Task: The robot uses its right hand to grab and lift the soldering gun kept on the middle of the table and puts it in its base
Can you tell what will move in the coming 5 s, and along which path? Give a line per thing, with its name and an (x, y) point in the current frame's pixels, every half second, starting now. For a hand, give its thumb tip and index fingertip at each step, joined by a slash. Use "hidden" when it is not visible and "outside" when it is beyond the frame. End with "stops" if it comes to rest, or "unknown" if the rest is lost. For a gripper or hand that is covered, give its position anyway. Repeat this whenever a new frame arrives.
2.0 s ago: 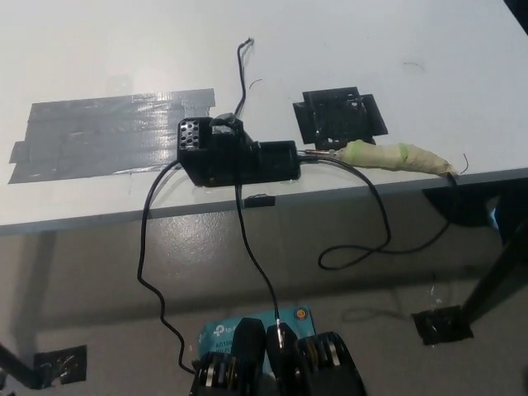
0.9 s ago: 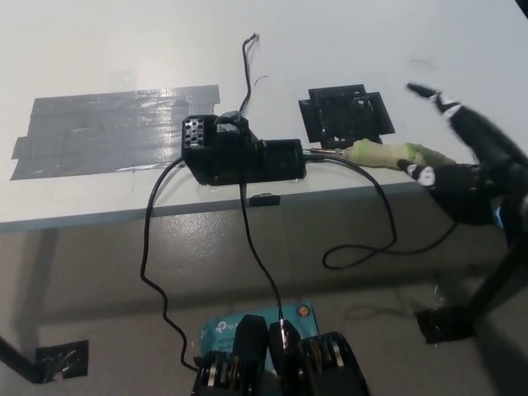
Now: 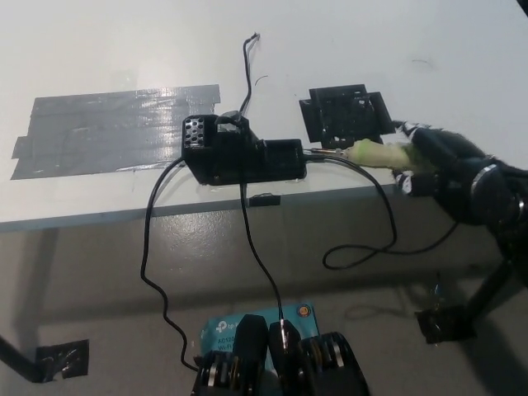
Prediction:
soldering iron with taped pale green handle: (391, 156) (394, 158) (393, 159) (396, 160) (400, 160) (400, 161) (403, 163) (403, 168) (401, 162) (406, 153) (409, 154)
right hand: (394, 173)/(392, 124) (396, 182)/(382, 138) (382, 175)/(380, 137) (368, 179)/(373, 140) (372, 175)/(378, 135) (379, 178)/(381, 140) (394, 178)/(389, 144) (410, 182)/(398, 151) (400, 178)/(397, 139) (405, 172)/(402, 138) (414, 174)/(415, 141)

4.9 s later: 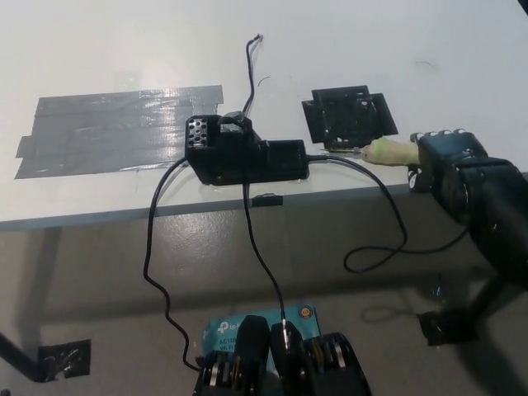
soldering iron with taped pale green handle: (408, 154) (412, 153) (415, 154) (418, 155) (432, 159) (442, 125) (431, 116) (385, 80) (345, 102) (343, 109) (346, 72)
right hand: (411, 174)/(413, 141) (427, 175)/(420, 142) (432, 174)/(423, 144) (438, 175)/(428, 145) (458, 179)/(448, 146) (462, 153)/(456, 117) (446, 140)/(440, 104) (412, 100)/(399, 65) (380, 108)/(351, 73) (376, 112)/(348, 78) (385, 76)/(358, 41)
left hand: outside (35, 394)/(13, 376) (39, 394)/(24, 377) (42, 394)/(29, 378) (41, 394)/(28, 379) (40, 394)/(25, 381) (40, 394)/(25, 382) (40, 394)/(25, 381) (45, 394)/(30, 378) (45, 394)/(31, 388) (48, 394)/(33, 390)

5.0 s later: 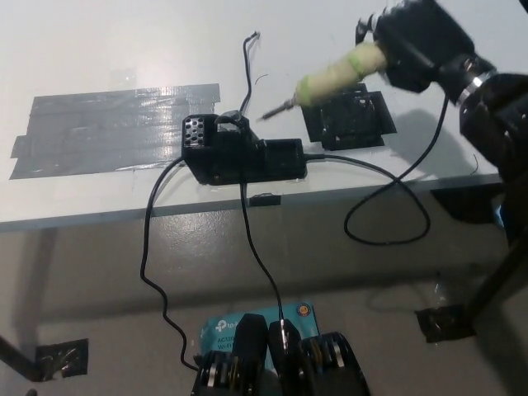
soldering iron with taped pale green handle: (346, 72) (344, 42) (304, 58) (320, 60) (333, 66) (330, 77) (326, 82) (318, 83) (310, 86) (291, 100) (288, 104)
right hand: (385, 76)/(358, 41) (391, 48)/(369, 11) (351, 63)/(328, 25) (364, 64)/(341, 26) (376, 69)/(353, 33) (370, 81)/(349, 45) (368, 87)/(345, 52) (359, 89)/(337, 55) (351, 91)/(329, 57) (331, 109)/(308, 75) (323, 116)/(302, 83)
left hand: (48, 394)/(33, 390) (48, 394)/(34, 390) (53, 394)/(39, 386) (59, 394)/(43, 381) (62, 394)/(48, 372) (64, 394)/(65, 358) (66, 394)/(70, 353) (69, 394)/(70, 353) (73, 394)/(72, 352) (76, 394)/(72, 353) (83, 392)/(74, 357)

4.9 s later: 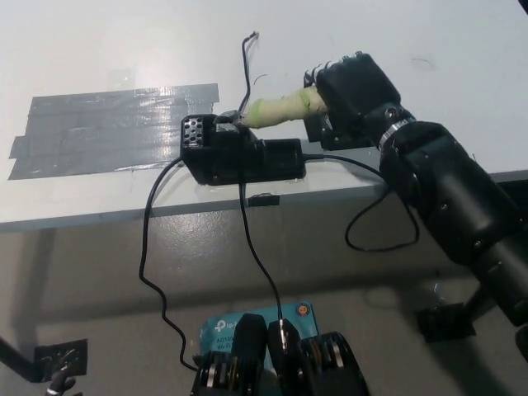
soldering iron with taped pale green handle: (291, 106) (276, 96) (265, 87) (271, 93) (275, 97) (277, 96) stops
right hand: (328, 120)/(307, 86) (307, 100)/(284, 71) (295, 82)/(267, 56) (299, 102)/(269, 58) (300, 120)/(264, 64) (310, 121)/(259, 59) (347, 117)/(280, 34) (424, 262)/(394, 183) outside (441, 394)/(450, 393) outside
left hand: (81, 394)/(72, 355) (92, 388)/(84, 365) (93, 388)/(88, 364) (93, 388)/(88, 364) (92, 388)/(88, 364) (91, 390)/(86, 367) (88, 393)/(83, 370) (98, 394)/(89, 379) outside outside (145, 394)/(140, 371)

